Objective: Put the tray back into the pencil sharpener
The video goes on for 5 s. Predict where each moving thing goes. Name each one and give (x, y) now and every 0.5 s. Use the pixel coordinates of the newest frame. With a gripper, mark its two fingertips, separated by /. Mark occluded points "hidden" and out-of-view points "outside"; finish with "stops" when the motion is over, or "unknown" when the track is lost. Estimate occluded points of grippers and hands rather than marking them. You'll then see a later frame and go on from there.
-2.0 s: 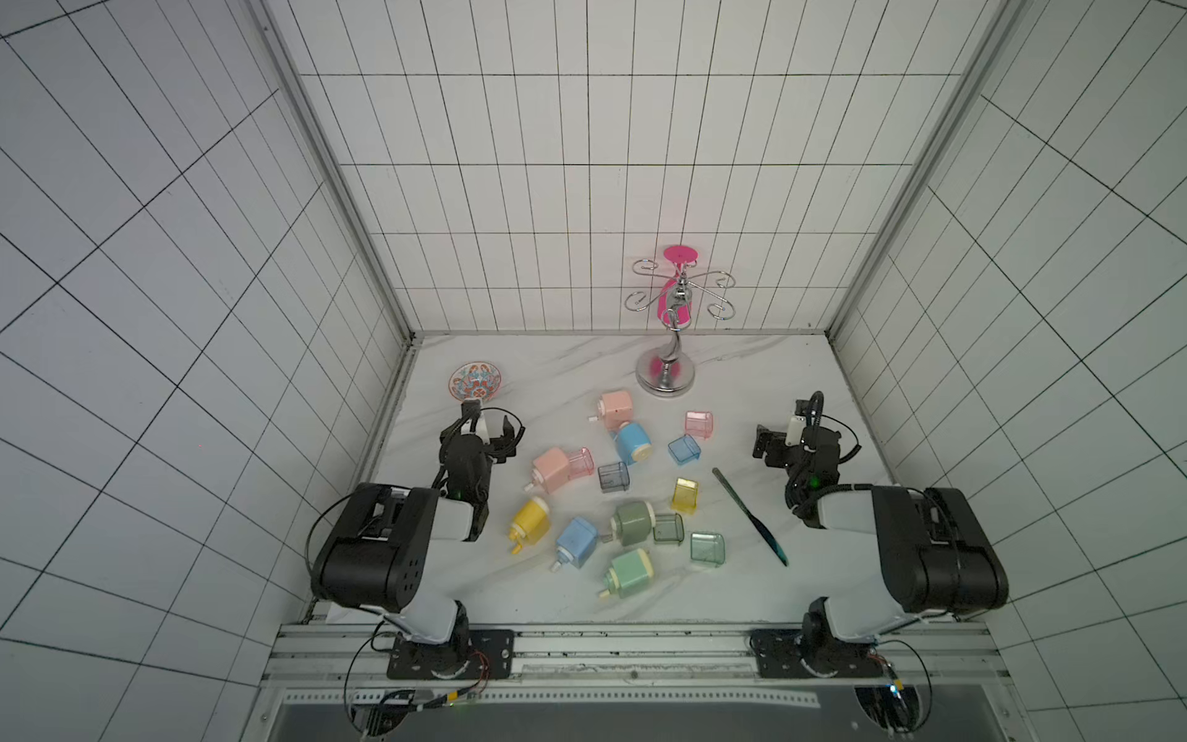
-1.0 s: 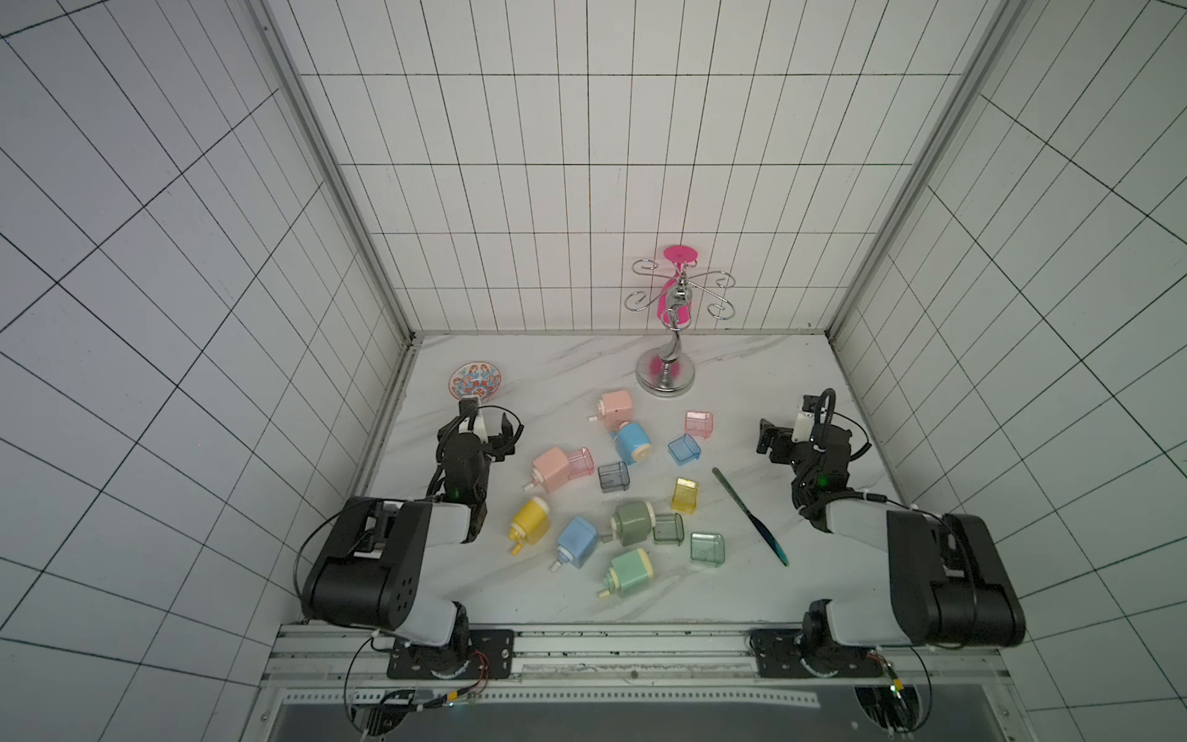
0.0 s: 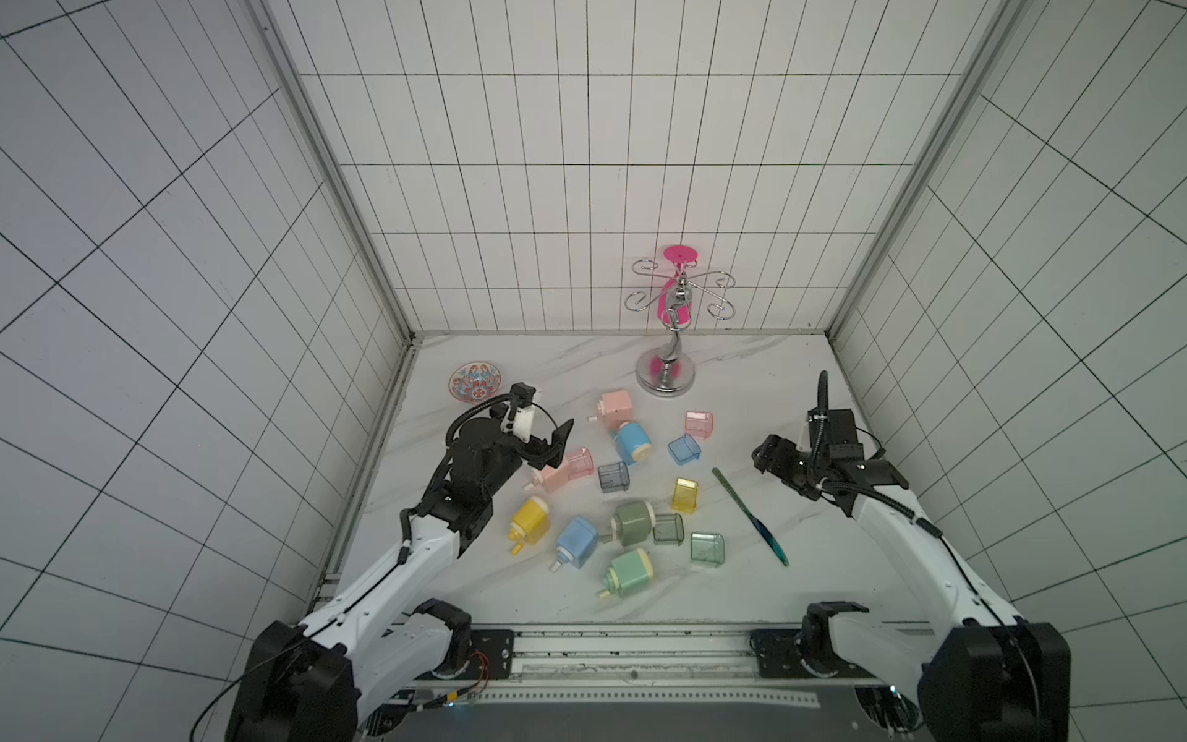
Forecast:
clear mint green tray: (707, 549) (707, 549) (707, 549) (707, 549) (707, 549) (707, 548) (702, 553) (700, 556) (698, 555) (699, 559) (699, 574)
left gripper: (571, 421)/(538, 408) (597, 448)/(565, 437) (591, 454)/(566, 450) (593, 463)/(573, 457) (593, 467)/(573, 463) (595, 471)/(573, 467) (594, 476)/(573, 470) (595, 478)/(573, 474) (595, 481)/(573, 477) (612, 506)/(586, 499) (631, 563)/(614, 528)
right gripper: (753, 462)/(762, 441) (718, 518)/(724, 494) (710, 539)/(714, 513) (710, 549)/(714, 525) (709, 549)/(712, 526) (706, 547)/(709, 526) (708, 553)/(710, 531) (707, 561)/(710, 538) (704, 566)/(706, 544) (701, 570)/(703, 548) (702, 585)/(700, 561)

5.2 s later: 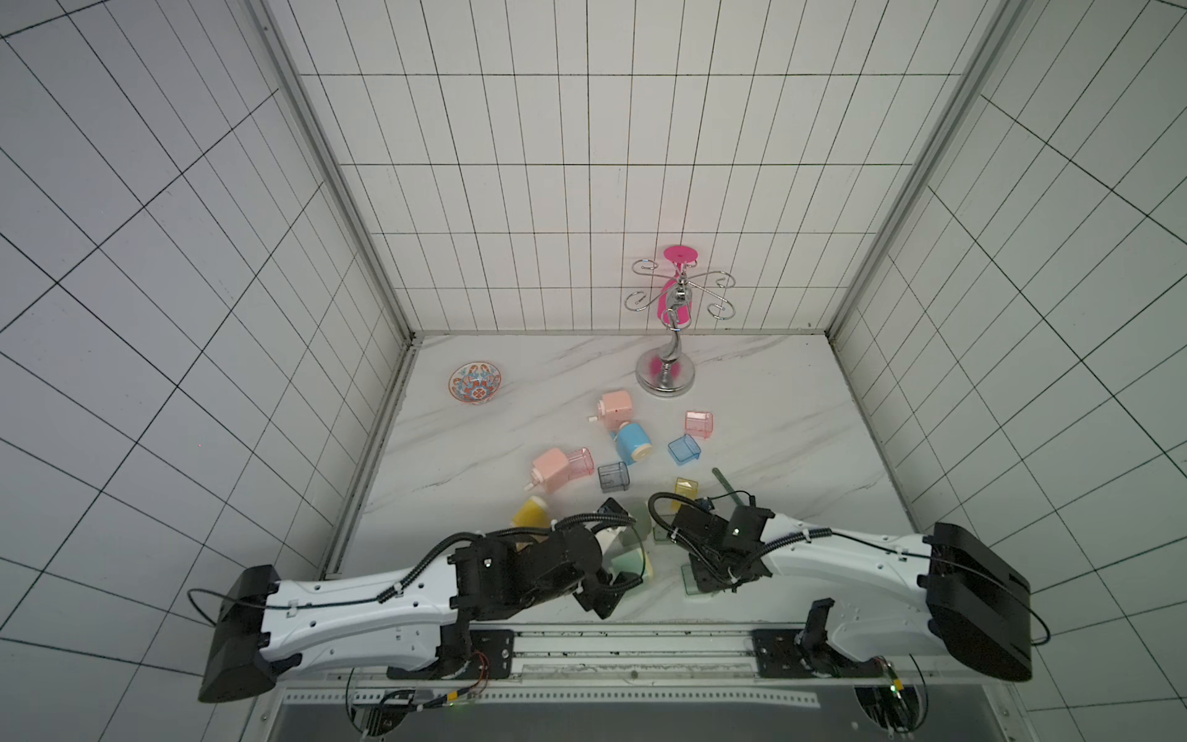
mint green pencil sharpener: (629, 569) (632, 570) (631, 572) (635, 575) (643, 580) (661, 586) (669, 586) stops
left gripper: (638, 582)/(623, 538) (643, 594)/(640, 544) (642, 595)/(637, 552) (643, 595)/(636, 556) (649, 599)/(641, 562) (661, 603)/(654, 566) (667, 601)/(660, 568) stops

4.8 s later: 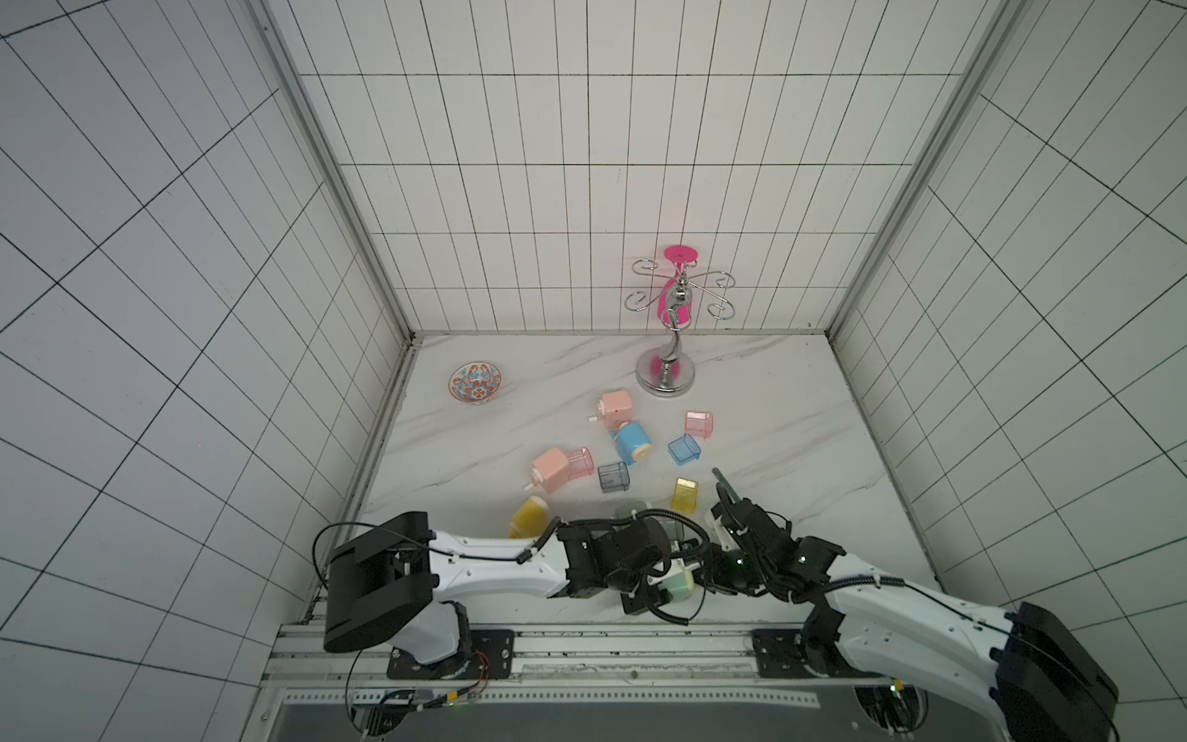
mint green pencil sharpener: (671, 584) (671, 582) (673, 582) (673, 581) (675, 579) (655, 486) (614, 457) (573, 428) (540, 404) stops
clear mint green tray: (679, 582) (679, 581) (681, 581) (681, 579) (683, 577) (662, 486) hidden hidden hidden hidden hidden
left gripper: (671, 599)/(662, 566) (671, 601)/(664, 564) (673, 601)/(666, 564) (675, 599)/(668, 562) (677, 595)/(670, 560) (662, 506)/(647, 467) (626, 473)/(604, 448) (589, 439)/(560, 428) (560, 412)/(525, 412) stops
right gripper: (697, 582)/(694, 571) (707, 575)/(703, 564) (729, 577)/(725, 566) (729, 575)/(725, 564) (731, 577)/(727, 566) (736, 566)/(733, 553) stops

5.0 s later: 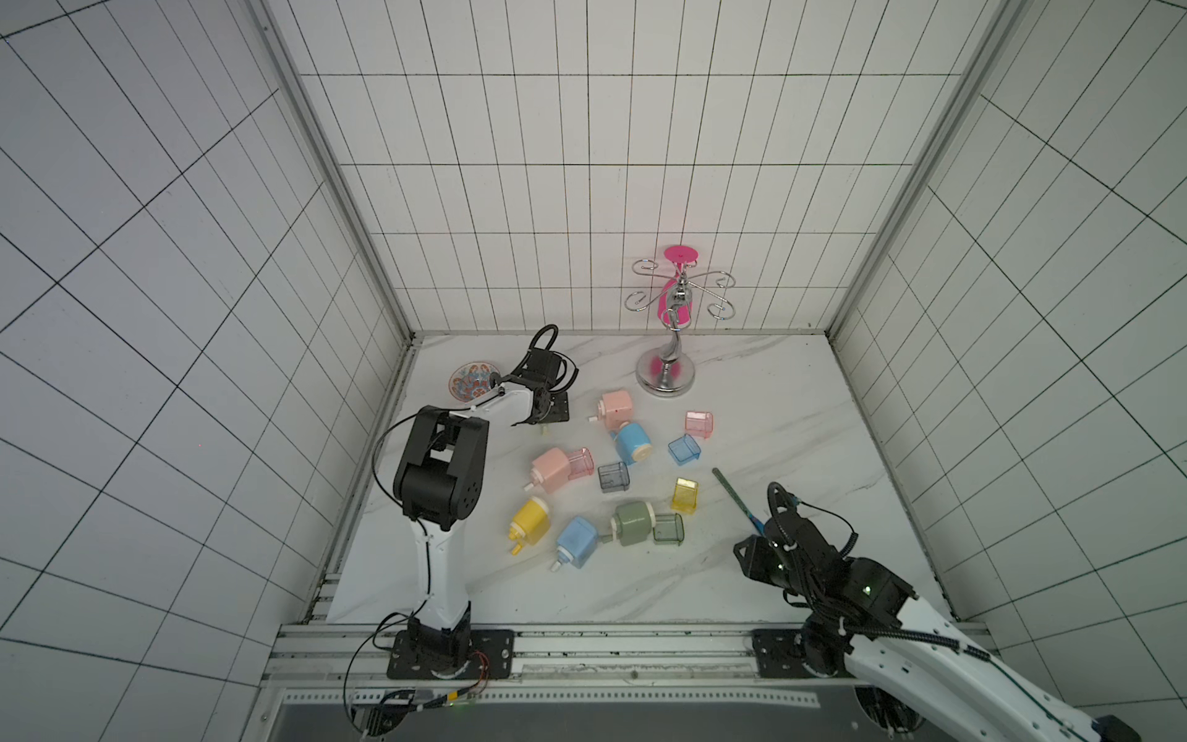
left gripper: (566, 412)/(519, 412) (586, 423)/(555, 414) (629, 490)/(618, 464) (637, 533)/(629, 496) (640, 534)/(632, 498) stops
right gripper: (738, 560)/(735, 547) (733, 559)/(729, 546) (712, 550)/(709, 537) (685, 534)/(683, 521) stops

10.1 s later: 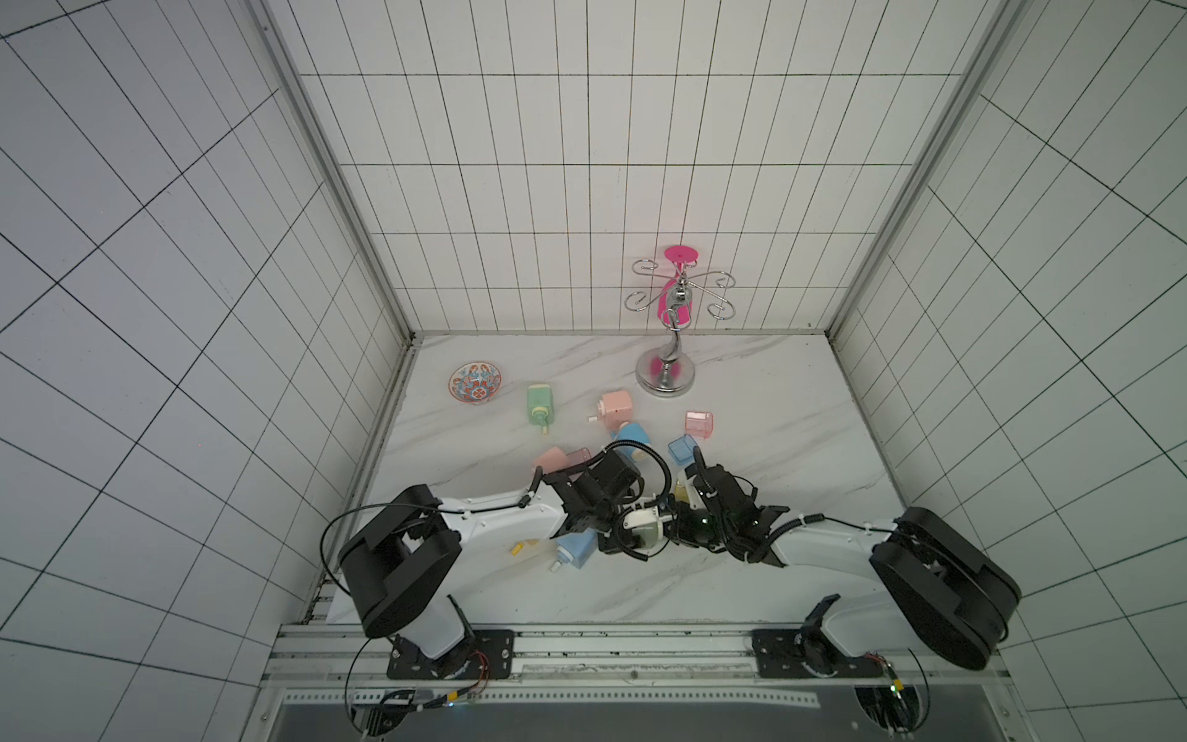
dark green pencil sharpener: (642, 531) (644, 532) (621, 466) (512, 420) (504, 414) (506, 415) (506, 416) (506, 416) (506, 416) (506, 416) hidden
clear dark green tray: (651, 531) (653, 532) (629, 464) hidden hidden hidden hidden hidden hidden hidden hidden
left gripper: (640, 547)/(634, 512) (644, 549)/(638, 514) (627, 484)/(612, 451) (528, 427)/(496, 423) (519, 417)/(488, 417) (522, 419)/(489, 419) (523, 419)/(490, 419) (525, 418)/(488, 419) (527, 411)/(486, 412) (536, 405)/(499, 403) (556, 412)/(523, 406)
right gripper: (664, 534)/(664, 523) (681, 521)/(681, 510) (714, 525)/(712, 514) stops

